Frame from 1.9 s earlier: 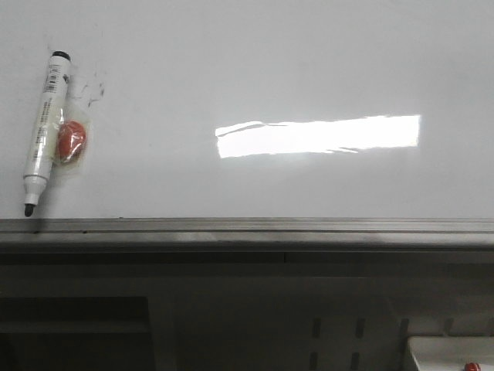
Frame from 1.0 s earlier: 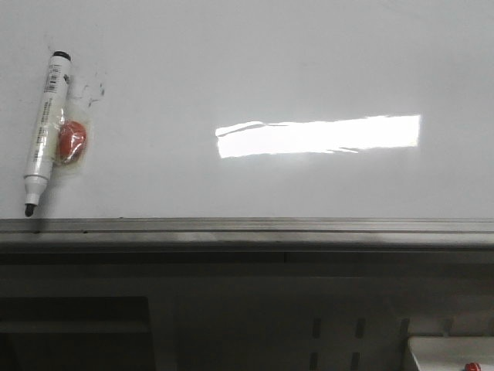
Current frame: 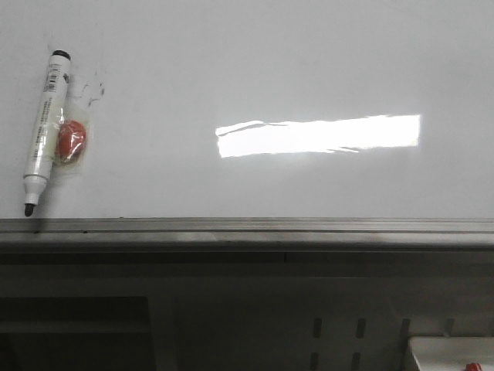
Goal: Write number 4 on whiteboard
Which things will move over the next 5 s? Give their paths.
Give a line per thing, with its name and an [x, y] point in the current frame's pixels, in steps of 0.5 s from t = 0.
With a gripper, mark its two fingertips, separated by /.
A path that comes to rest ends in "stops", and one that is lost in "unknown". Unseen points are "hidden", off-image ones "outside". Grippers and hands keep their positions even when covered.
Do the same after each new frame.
white marker with red magnet: [51, 131] [51, 131] [51, 131] [51, 131] [69, 126] [97, 71] [116, 68] [127, 90] [131, 89] [158, 13] [172, 3]
left gripper: outside outside outside [70, 172]/[31, 164] [76, 163]/[49, 156] [93, 127]/[70, 98] [103, 132]/[79, 90] [109, 155]/[81, 108] [104, 148]/[89, 93] outside outside
right gripper: outside outside outside outside outside outside outside [58, 93]/[155, 74] [105, 87]/[138, 83] outside outside

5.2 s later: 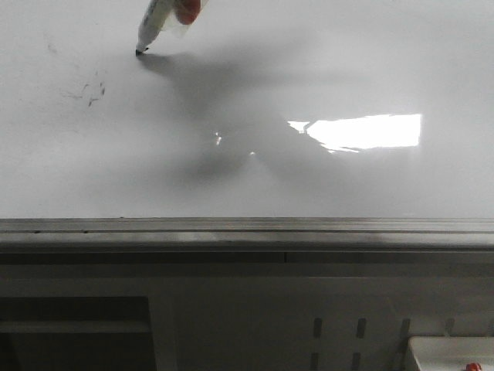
white marker with red magnet: [176, 3] [158, 73] [287, 71] [222, 17] [197, 42] [167, 75] [96, 69] [89, 73] [50, 84] [43, 125] [49, 125]
left gripper: outside outside outside outside outside outside [96, 113]/[67, 56] [104, 110]/[77, 75] [70, 108]/[44, 101] [63, 141]/[39, 145] [86, 117]/[26, 147]
right gripper: outside [145, 57]/[171, 56] [283, 54]/[304, 53] outside outside [153, 62]/[182, 58] [76, 48]/[120, 40] [77, 48]/[122, 42] outside outside outside

